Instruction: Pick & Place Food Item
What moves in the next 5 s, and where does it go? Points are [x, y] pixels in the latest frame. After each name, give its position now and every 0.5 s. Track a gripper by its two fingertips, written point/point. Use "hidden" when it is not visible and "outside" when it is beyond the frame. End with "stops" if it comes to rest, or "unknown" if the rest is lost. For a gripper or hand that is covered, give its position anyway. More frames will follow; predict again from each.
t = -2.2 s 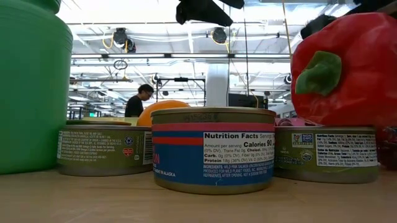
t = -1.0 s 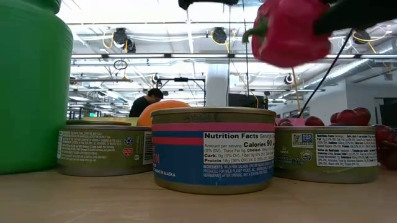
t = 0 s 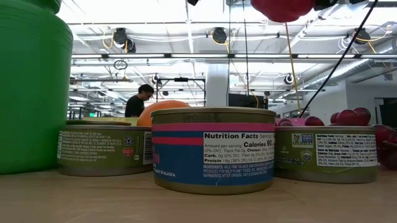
red bell pepper: [283, 0] [285, 0] [277, 0] [233, 15] [179, 55] [157, 98] hidden hidden hidden hidden hidden
robot's left gripper: outside outside outside outside [170, 56]/[170, 56] [152, 90]/[153, 90] [151, 111]/[151, 111] [153, 120]/[155, 120] [148, 116]/[158, 117] [169, 51]/[178, 45] [166, 27]/[168, 11]
robot's right gripper: outside/[282, 1] outside/[283, 1] outside/[283, 5] outside/[295, 3] outside/[295, 8] outside/[291, 13] outside/[291, 17] outside/[291, 17] outside/[291, 17] outside/[298, 15] outside

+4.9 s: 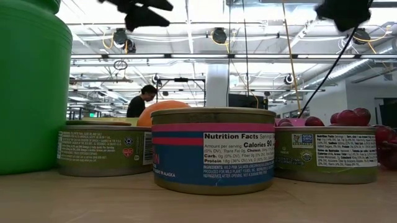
bunch of red grapes: [345, 138] [345, 138] [343, 137] [339, 137] [338, 137] [338, 137] [332, 129] [315, 109] [298, 88] [298, 64] [270, 55]
robot's left gripper: [169, 25]/[172, 10] [159, 51]/[162, 34] [162, 52]/[167, 36] [162, 53]/[167, 37] [162, 53]/[167, 38] [162, 53]/[167, 38] [162, 53]/[167, 38] [166, 42]/[171, 25] [183, 47]/[189, 32] [221, 37]/[224, 16] [228, 21]/outside
robot's right gripper: outside/[319, 13] outside outside/[390, 161] [393, 159]/[359, 150] [391, 172]/[369, 165] [378, 174]/[371, 171] [357, 129]/[357, 129] [313, 54]/[313, 54] [300, 51]/[300, 51] [283, 38]/[283, 38] [265, 28]/[265, 28]

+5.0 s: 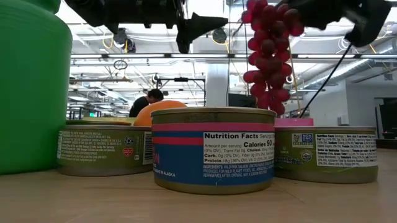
bunch of red grapes: [270, 55] [262, 63] [269, 63] [270, 63] [260, 62] [251, 55] [219, 48] [170, 63] [136, 99] [127, 114] [120, 108]
robot's left gripper: [228, 21]/outside [230, 31]/[234, 3] [243, 38]/[248, 7] [250, 37]/[254, 7] [251, 25]/[251, 23] [246, 12]/[246, 12] [210, 11]/[210, 11] [167, 40]/[167, 40] [132, 79]/[132, 79] [121, 97]/[121, 97] [118, 82]/[118, 82]
robot's right gripper: [265, 28]/[265, 28] [258, 37]/[258, 37] [255, 37]/[255, 37] [255, 37]/[255, 37] [255, 37]/[255, 37] [254, 26]/[251, 25] [271, 12]/[265, 20] [273, 18]/[267, 24] [270, 19]/[265, 25] [270, 19]/[265, 25] [271, 25]/[266, 30]

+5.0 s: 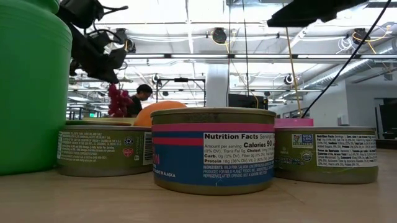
bunch of red grapes: [120, 108] [115, 110] [111, 111] [113, 116] [116, 121] hidden hidden hidden hidden hidden hidden
robot's left gripper: [118, 82]/[118, 82] [115, 86]/[115, 86] [110, 89]/[110, 89] [112, 103]/[112, 103] [115, 103]/[117, 103] [109, 103]/[121, 103] [116, 100]/[128, 98] stops
robot's right gripper: [271, 25]/[266, 30] [266, 25]/[263, 31] [268, 23]/[263, 30] [266, 18]/[262, 25] [267, 19]/[262, 26] [267, 19]/[262, 26] outside/[257, 19] [304, 120]/[277, 115] [304, 121]/[286, 124] [299, 134]/[288, 132] [298, 134]/[287, 134]

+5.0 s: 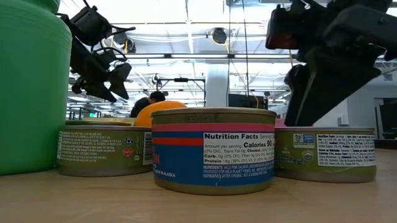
green-labelled tuna can: [321, 154] [283, 134] hidden hidden hidden hidden hidden hidden hidden [274, 126] [296, 142]
robot's right gripper: [298, 134]/[287, 134] [291, 151]/[288, 145] [299, 159]/[294, 150] [241, 122]/[239, 113] [224, 152]/[220, 143] [252, 148]/[239, 141] [267, 150]/[249, 141] [266, 138]/[248, 132] [283, 149]/[261, 143] [334, 180]/[300, 175] [349, 180]/[310, 179]

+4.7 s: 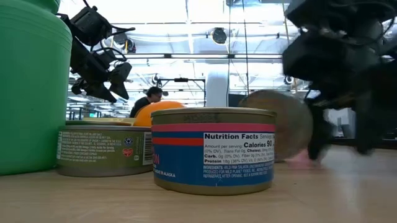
green-labelled tuna can: [274, 126] [311, 154] [304, 153] [276, 154] [256, 151] hidden hidden hidden [234, 147] [261, 140] [267, 130]
blue and pink salmon can: [213, 151] [209, 151] [201, 152] [171, 153] [165, 154] stops
robot's left gripper: [117, 101]/[129, 98] [117, 101]/[129, 99] [117, 101]/[129, 99] [119, 102]/[130, 99] [145, 83]/[148, 72] [149, 65]/[147, 48] [172, 81]/[168, 61] [181, 98]/[178, 79] [183, 98]/[182, 80] [189, 90]/[190, 72] [190, 90]/[191, 73]
robot's right gripper: [365, 186]/[322, 184] [343, 175]/[304, 175] [337, 130]/[288, 144] [317, 135]/[262, 142] [270, 140]/[233, 137] [235, 124]/[217, 113] [257, 127]/[224, 113] [212, 127]/[199, 121] [242, 136]/[242, 136] [270, 135]/[270, 135] [287, 146]/[287, 146]

